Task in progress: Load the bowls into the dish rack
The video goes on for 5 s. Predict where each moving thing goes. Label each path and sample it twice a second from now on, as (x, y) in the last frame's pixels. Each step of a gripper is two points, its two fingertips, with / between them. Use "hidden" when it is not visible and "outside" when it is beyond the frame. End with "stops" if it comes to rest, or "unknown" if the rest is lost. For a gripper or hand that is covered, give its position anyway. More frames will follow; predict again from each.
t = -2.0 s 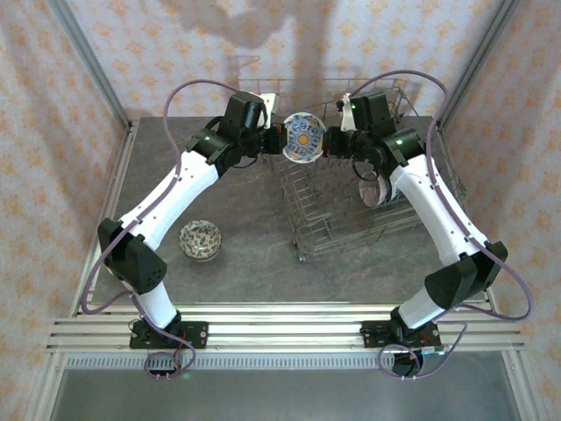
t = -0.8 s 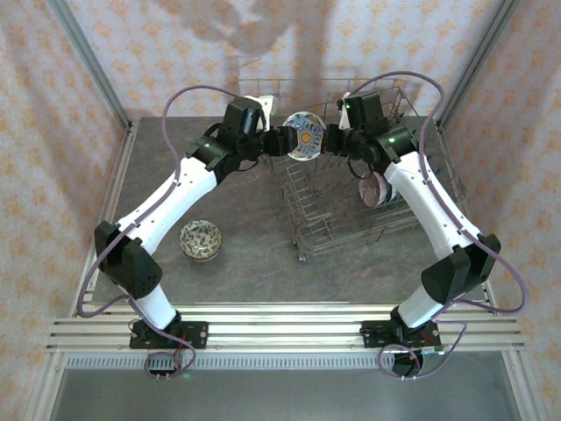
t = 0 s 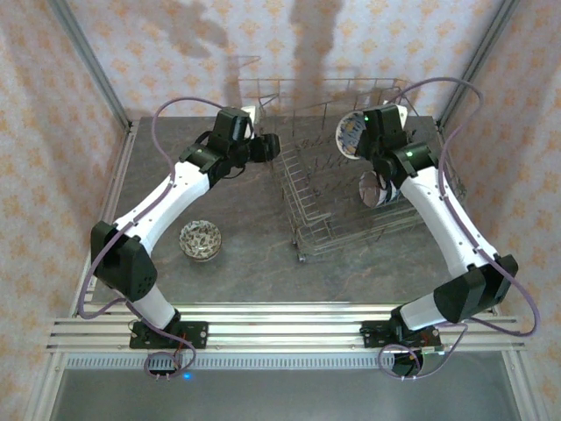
blue and yellow patterned bowl: (355, 135) (367, 167) (372, 173) (369, 175) (366, 176) (363, 178) (359, 179) (356, 180) (355, 181) (356, 183) (357, 186)
robot's left gripper: (258, 145)/(276, 143) (254, 152)/(272, 150) (252, 156)/(270, 154) stops
robot's right gripper: (376, 142)/(376, 142) (386, 170)/(386, 170) (387, 173)/(387, 173) (388, 173)/(388, 173) (392, 172)/(392, 172) (385, 173)/(385, 173) (378, 175)/(378, 175) (370, 177)/(372, 176) (365, 179)/(371, 178) (362, 182)/(368, 180) (361, 187)/(368, 185)

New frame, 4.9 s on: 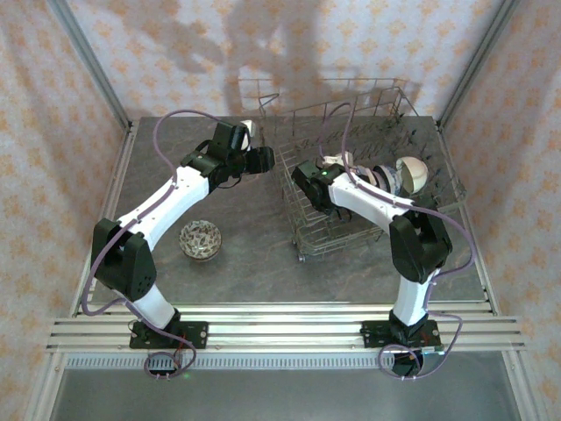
blue and yellow patterned bowl: (357, 186) (358, 188) (359, 190) (361, 192) (363, 193) hidden (366, 193) hidden hidden hidden hidden
robot's left gripper: (252, 159)/(270, 157) (252, 160)/(270, 157) (252, 161)/(270, 159) (250, 160)/(268, 157) (250, 163)/(267, 161) (240, 167)/(259, 164) (197, 183)/(218, 178) (168, 227)/(190, 220) (167, 242)/(188, 235) (174, 248)/(190, 243) (182, 247)/(186, 246)
robot's right gripper: (360, 186)/(368, 184) (360, 189)/(368, 187) (361, 194)/(370, 191) (360, 194)/(370, 191) (356, 192)/(370, 187) (349, 187)/(365, 183) (343, 176)/(361, 173) (339, 184)/(358, 182) (339, 189)/(358, 187) (333, 186)/(351, 186) (333, 189)/(351, 188)

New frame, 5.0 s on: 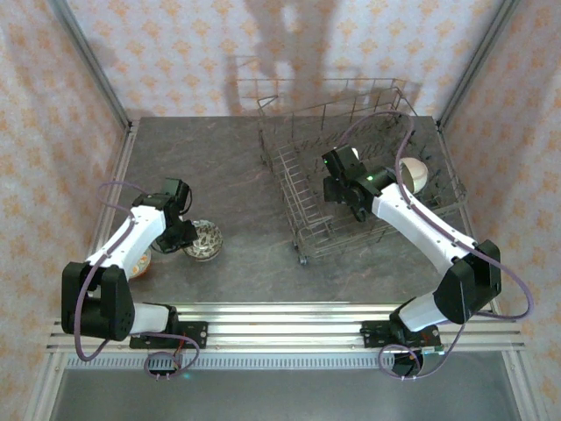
dark leaf-patterned bowl with pink outside: (202, 239) (203, 237) (207, 232) (237, 202) (268, 171) (285, 169) (300, 169) (307, 170) (315, 169) (333, 163) (351, 162)
robot's left gripper: (182, 247)/(186, 246) (185, 246)/(185, 246) (188, 241)/(188, 241) (217, 199)/(218, 199) (251, 171)/(251, 171) (275, 166)/(275, 166) (278, 167)/(278, 167) (284, 169)/(285, 169) (277, 164)/(294, 166) (255, 170)/(274, 171) (255, 190)/(272, 191)
robot's right gripper: (333, 189)/(351, 188) (331, 190)/(349, 188) (329, 189)/(347, 187) (323, 170)/(341, 168) (312, 160)/(329, 158) (311, 167)/(324, 164) (315, 170)/(323, 168) (324, 168)/(326, 168) (333, 167)/(334, 167) (355, 166)/(356, 166) (374, 166)/(375, 166)

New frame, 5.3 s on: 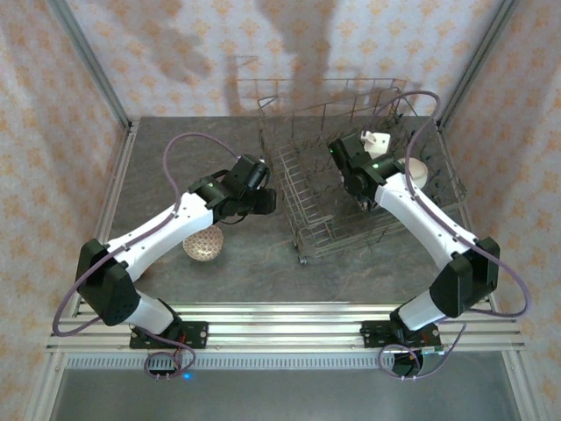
dark leaf-patterned bowl with pink outside: (359, 165) (364, 161) (362, 163) (359, 168) (355, 174) (355, 177) (354, 181) stops
robot's left gripper: (254, 200)/(270, 200) (267, 208)/(282, 209) (281, 209)/(296, 210) (274, 205)/(290, 206) (259, 200)/(277, 201) (257, 202)/(275, 203) (257, 203)/(274, 203) (257, 203)/(274, 204) (257, 203)/(275, 204) (260, 205)/(277, 205) (262, 204)/(279, 205)
robot's right gripper: (379, 170)/(379, 170) (383, 168)/(383, 168) (384, 168)/(384, 168) (382, 169)/(382, 169) (373, 174)/(373, 174) (371, 176)/(371, 175) (365, 177)/(369, 177) (368, 174)/(369, 174) (362, 174)/(373, 172) (368, 175)/(383, 174) (373, 178)/(384, 179)

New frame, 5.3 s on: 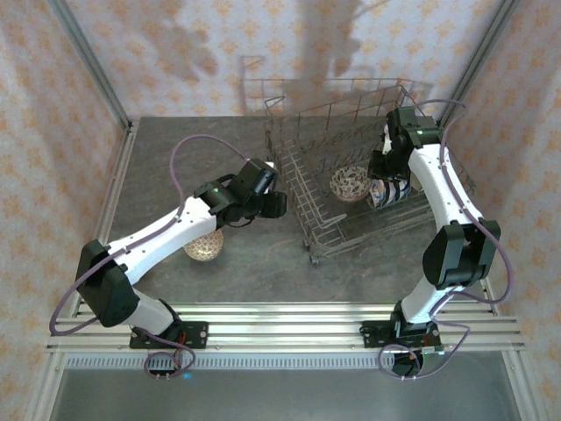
robot's right gripper: (373, 176)/(382, 178) (368, 174)/(379, 177) (365, 183)/(374, 184) (370, 184)/(370, 184) (377, 176)/(377, 176) (380, 176)/(380, 176) (379, 170)/(379, 170) (375, 173)/(375, 173) (368, 175)/(368, 175) (365, 175)/(365, 175) (359, 172)/(359, 172)

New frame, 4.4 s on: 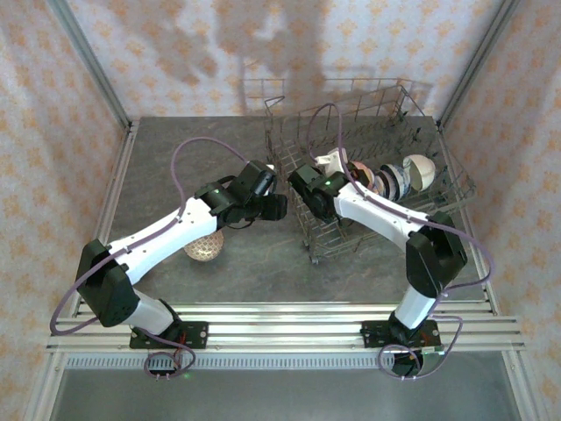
dark leaf-patterned bowl with pink outside: (357, 181) (354, 179) (354, 176) (356, 174) (358, 174) (358, 179) hidden (357, 165) (353, 167) stops
robot's left gripper: (264, 205)/(282, 206) (263, 206)/(280, 207) (263, 205)/(281, 207) (264, 205)/(282, 206) (264, 205)/(282, 206) (266, 199)/(283, 201) (285, 163)/(303, 168) (310, 168)/(326, 177) (323, 166)/(339, 174) (329, 166)/(336, 168) (334, 164)/(334, 165)
robot's right gripper: (365, 175)/(365, 175) (359, 173)/(359, 173) (359, 172)/(359, 172) (363, 169)/(363, 169) (366, 171)/(366, 171) (365, 175)/(365, 175) (374, 164)/(374, 164) (382, 157)/(382, 157) (371, 159)/(371, 159) (369, 162)/(369, 162) (370, 163)/(380, 161)

